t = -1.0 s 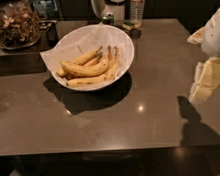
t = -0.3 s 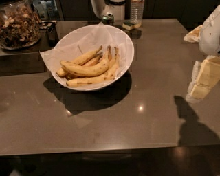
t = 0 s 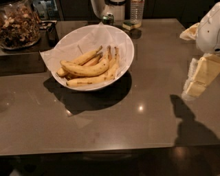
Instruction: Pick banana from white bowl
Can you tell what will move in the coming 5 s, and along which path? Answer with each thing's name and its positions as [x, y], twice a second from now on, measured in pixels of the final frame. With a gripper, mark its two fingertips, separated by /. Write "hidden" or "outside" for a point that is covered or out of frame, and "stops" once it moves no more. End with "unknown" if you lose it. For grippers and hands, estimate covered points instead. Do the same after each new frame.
white robot gripper: [187, 98]/[181, 36] [165, 83]/[159, 25] [147, 72]/[139, 17] [139, 73]/[134, 19] [118, 70]/[116, 22] [106, 71]/[103, 26] [100, 71]/[99, 27] [90, 72]/[91, 33] [86, 70]/[86, 40] [82, 78]/[83, 46] [79, 81]/[81, 51]

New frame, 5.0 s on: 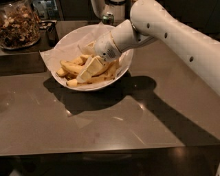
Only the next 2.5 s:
curved yellow banana: [88, 68] [88, 68] [89, 68] [90, 67] [92, 65] [92, 57]
white robot gripper: [79, 81]/[81, 51] [79, 78]/[81, 58] [80, 73]/[81, 63] [82, 72]/[83, 62] [85, 70]/[85, 60] [86, 62]/[87, 51]

